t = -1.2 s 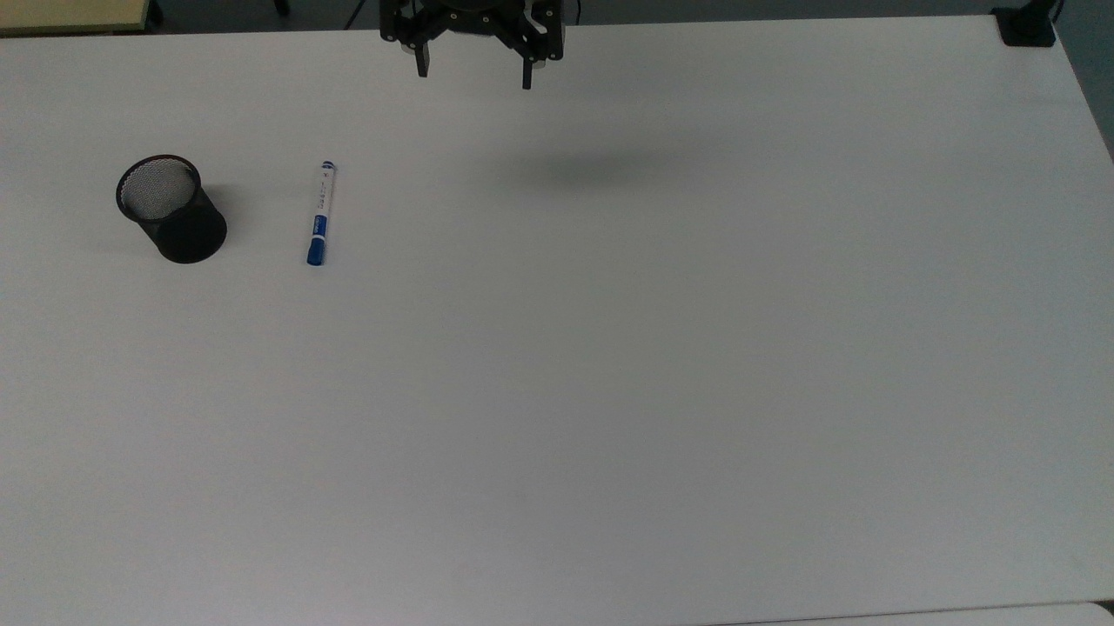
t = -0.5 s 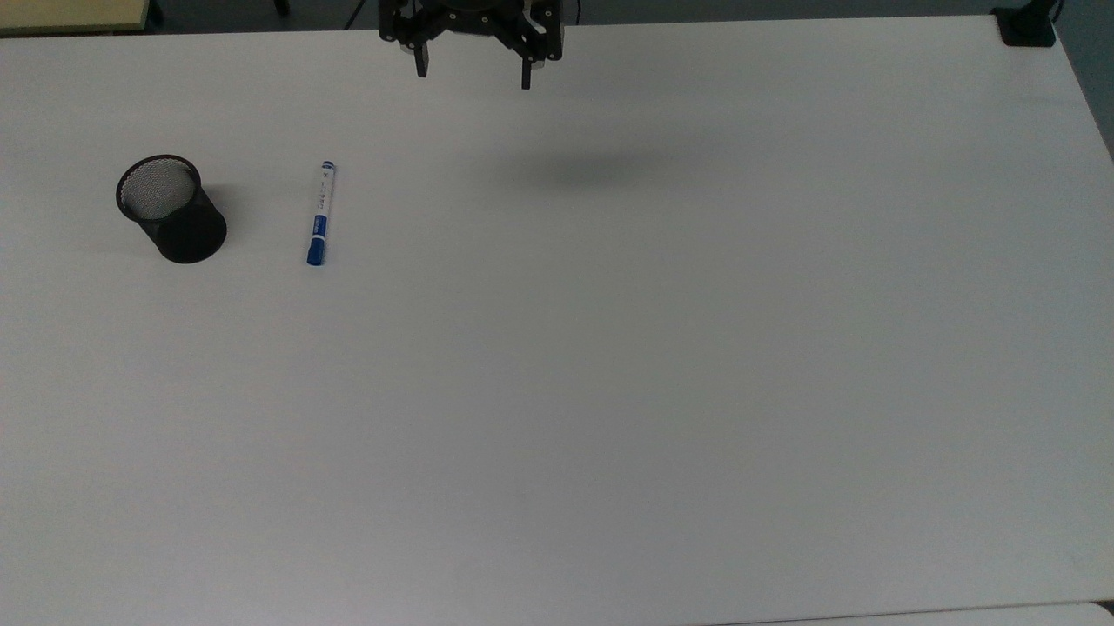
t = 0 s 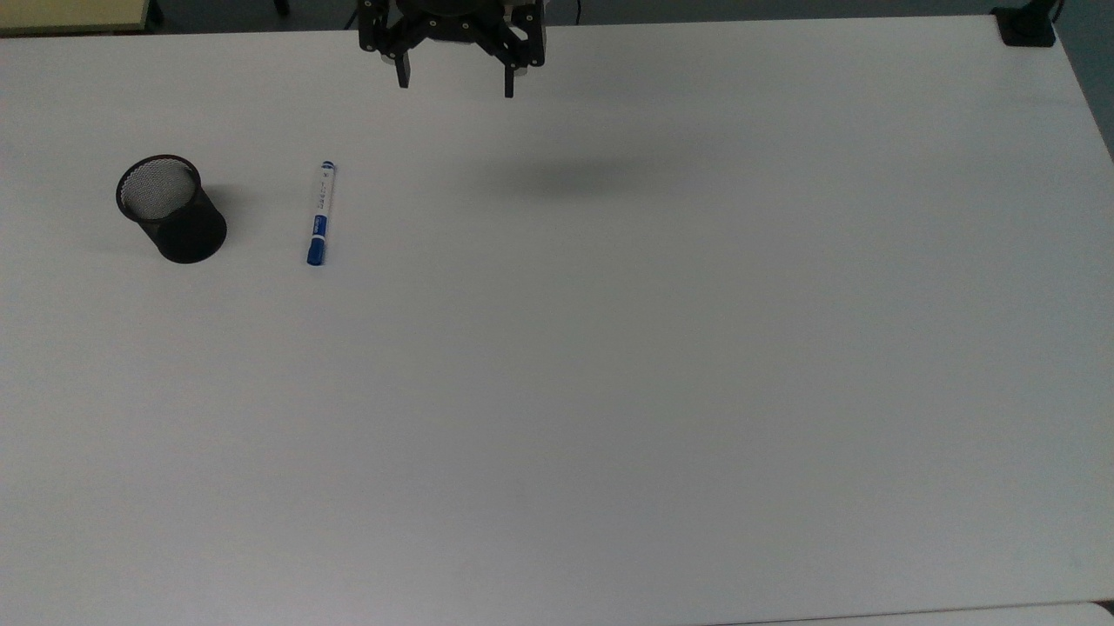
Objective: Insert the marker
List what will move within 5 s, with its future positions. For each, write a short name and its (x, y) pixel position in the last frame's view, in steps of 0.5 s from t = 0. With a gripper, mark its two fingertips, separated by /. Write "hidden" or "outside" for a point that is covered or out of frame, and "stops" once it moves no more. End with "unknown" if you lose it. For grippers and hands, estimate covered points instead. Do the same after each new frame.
blue and white marker: (322, 214) (322, 214) (322, 214) (322, 214) (322, 214) (314, 215) (250, 202) (168, 187) (119, 196) (144, 215) (169, 209)
gripper: (408, 78)/(504, 87) (321, 114)/(412, 120) (286, 156)/(370, 164) (276, 197)/(347, 205) (306, 239)/(328, 241) (307, 244)/(320, 246) (235, 226)/(251, 229) (124, 207)/(140, 212) (85, 220)/(99, 226) (105, 227)/(130, 239) (159, 215)/(241, 241)

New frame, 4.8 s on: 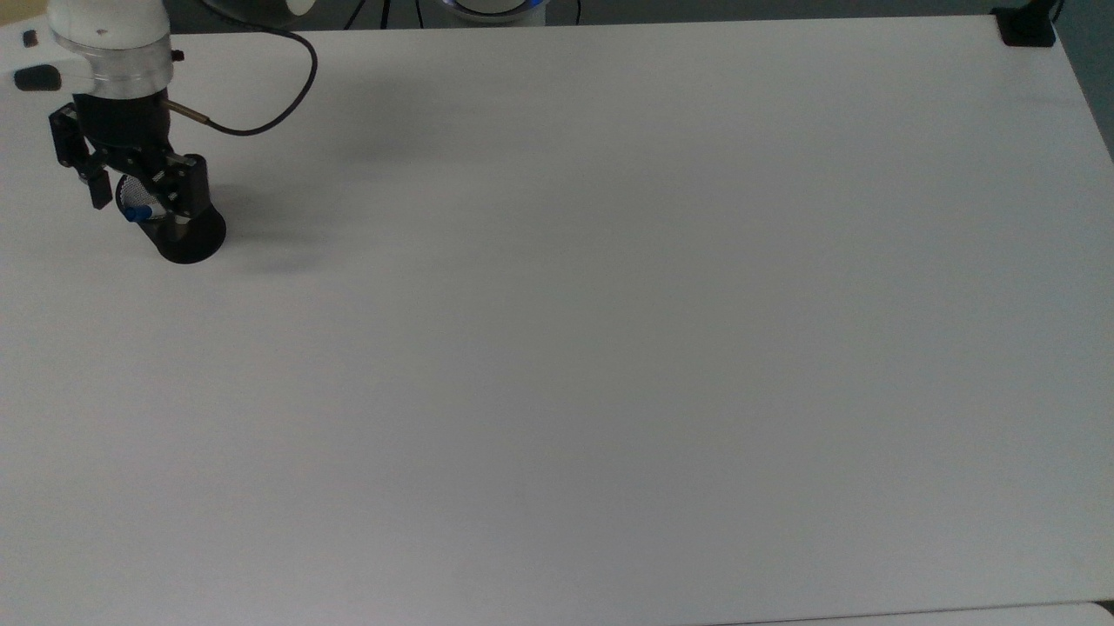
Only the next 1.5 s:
gripper: (107, 207)/(174, 235) (338, 209)/(429, 221) (461, 97)/(557, 101) (426, 68)/(521, 76)

